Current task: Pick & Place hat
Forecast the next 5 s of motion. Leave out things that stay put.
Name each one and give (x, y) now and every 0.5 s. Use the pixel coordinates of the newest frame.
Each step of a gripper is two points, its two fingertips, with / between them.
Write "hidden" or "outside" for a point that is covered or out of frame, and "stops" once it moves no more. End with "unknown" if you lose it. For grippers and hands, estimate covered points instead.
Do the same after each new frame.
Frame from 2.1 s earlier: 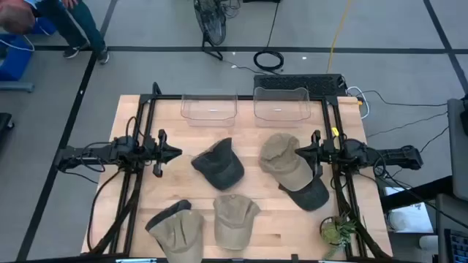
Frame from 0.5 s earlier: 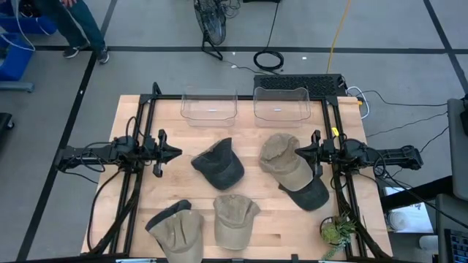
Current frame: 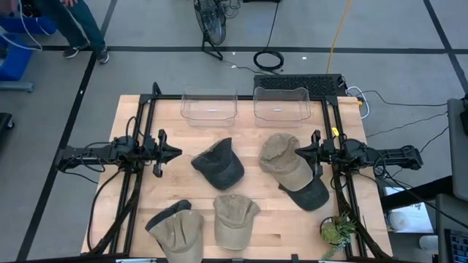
tan baseball cap: (286, 161) (286, 161) (286, 161) (286, 161) (286, 161) (286, 161) (286, 162) (284, 163) (279, 155) (274, 133) (268, 110)
dark baseball cap: (304, 185) (304, 185) (304, 185) (304, 185) (304, 185) (304, 185) (304, 185) (304, 185) (304, 184) (301, 178) (299, 173)
robot's right gripper: (293, 154)/(293, 154) (295, 150)/(295, 150) (285, 143)/(285, 143) (269, 149)/(269, 149) (286, 146)/(286, 146) (293, 143)/(297, 137) (290, 146)/(295, 137) (283, 144)/(285, 140) (280, 141)/(280, 141) (282, 124)/(282, 124) (280, 102)/(280, 102)

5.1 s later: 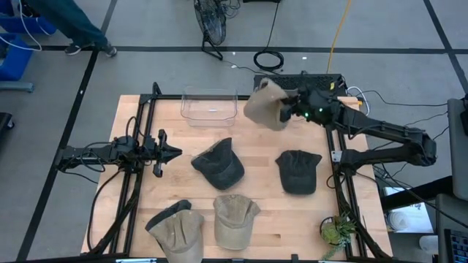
tan baseball cap: (267, 105) (275, 93) (279, 96) (281, 99) stops
robot's left gripper: (183, 152)/(183, 154) (183, 152)/(183, 154) (183, 152)/(183, 154) (183, 152)/(183, 154) (183, 152)/(183, 154) (183, 152)/(183, 154) (183, 152)/(183, 154) (183, 152)/(183, 154) (185, 151)/(185, 152) (192, 144)/(192, 144) (183, 149)/(185, 149)
robot's right gripper: (281, 95)/(281, 95) (290, 88)/(290, 88) (295, 88)/(295, 88) (295, 97)/(296, 97) (294, 95)/(301, 96) (292, 95)/(299, 94) (273, 117)/(273, 117) (269, 148)/(269, 148) (277, 161)/(277, 161) (280, 169)/(280, 169) (281, 168)/(281, 168)

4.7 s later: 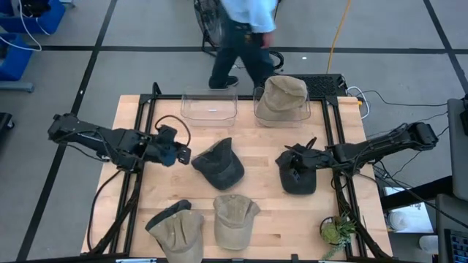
dark baseball cap: (219, 164) (219, 164) (219, 164) (219, 164) (219, 164) (229, 164) (235, 164) (239, 162) (238, 158) (229, 138) (224, 112)
robot's left gripper: (187, 147)/(187, 147) (179, 155)/(184, 155) (189, 168)/(199, 166) (193, 168)/(201, 168) (193, 164)/(200, 166) (206, 169)/(211, 172) (210, 161)/(215, 164) (218, 165)/(219, 166) (220, 155)/(220, 155) (218, 135)/(218, 135) (213, 98)/(213, 98)

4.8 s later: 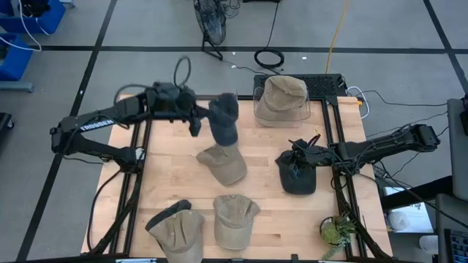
dark baseball cap: (224, 119) (223, 100) (221, 90) (215, 94) (212, 100) stops
robot's left gripper: (213, 110)/(213, 111) (213, 85)/(213, 85) (211, 71)/(211, 71) (205, 81)/(205, 81) (199, 94)/(199, 94) (195, 91)/(200, 94) (185, 78)/(195, 85) (198, 108)/(198, 108) (212, 162)/(213, 162) (207, 180)/(207, 180) (193, 181)/(193, 181)
robot's right gripper: (280, 160)/(280, 160) (279, 158)/(279, 158) (279, 152)/(279, 152) (279, 150)/(279, 150) (279, 149)/(279, 149) (279, 149)/(279, 149) (279, 147)/(279, 147) (280, 145)/(280, 145) (280, 145)/(280, 145) (276, 150)/(276, 150) (259, 148)/(259, 148)

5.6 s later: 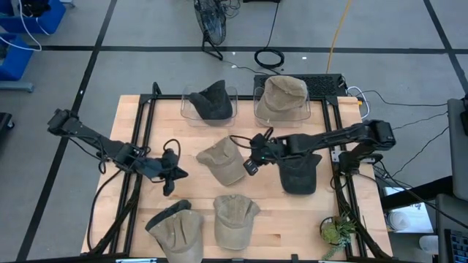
tan baseball cap: (223, 161) (223, 161) (223, 161) (223, 162) (221, 175) (218, 179) (222, 167) stops
robot's left gripper: (189, 176)/(189, 176) (190, 171)/(190, 171) (191, 167)/(191, 167) stops
robot's right gripper: (250, 157)/(250, 157) (242, 152)/(245, 149) (238, 143)/(243, 134) (233, 151)/(235, 140) (229, 170)/(228, 161) (227, 171)/(227, 170) (233, 148)/(233, 148) (231, 149)/(232, 146) (222, 144)/(225, 137) (223, 147)/(226, 140) (244, 157)/(246, 150)

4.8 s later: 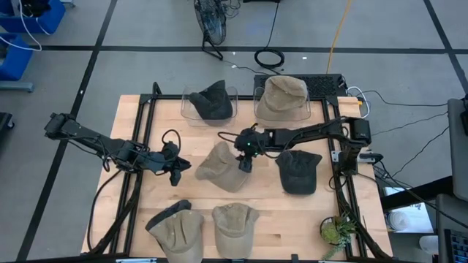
tan baseball cap: (222, 167) (222, 167) (222, 167) (222, 167) (222, 167) (222, 167) (220, 166) (218, 162) (228, 153) (241, 135) (254, 112)
dark baseball cap: (298, 172) (298, 172) (298, 172) (295, 173) (291, 174) stops
robot's left gripper: (191, 164)/(192, 166) (191, 164)/(192, 166) (194, 162)/(194, 164) (194, 162)/(195, 164) (194, 162)/(195, 164) (194, 162)/(195, 164) (194, 162)/(195, 164) (194, 164)/(195, 166) (197, 156)/(198, 158) (203, 143)/(205, 148) (230, 129)/(232, 132)
robot's right gripper: (236, 158)/(238, 150) (259, 158)/(263, 153) (259, 166)/(262, 166) (248, 171)/(252, 170) (249, 173)/(251, 166) (253, 175)/(253, 164) (245, 178)/(245, 166) (235, 169)/(236, 163) (246, 150)/(246, 150) (269, 126)/(269, 126) (279, 118)/(279, 118)

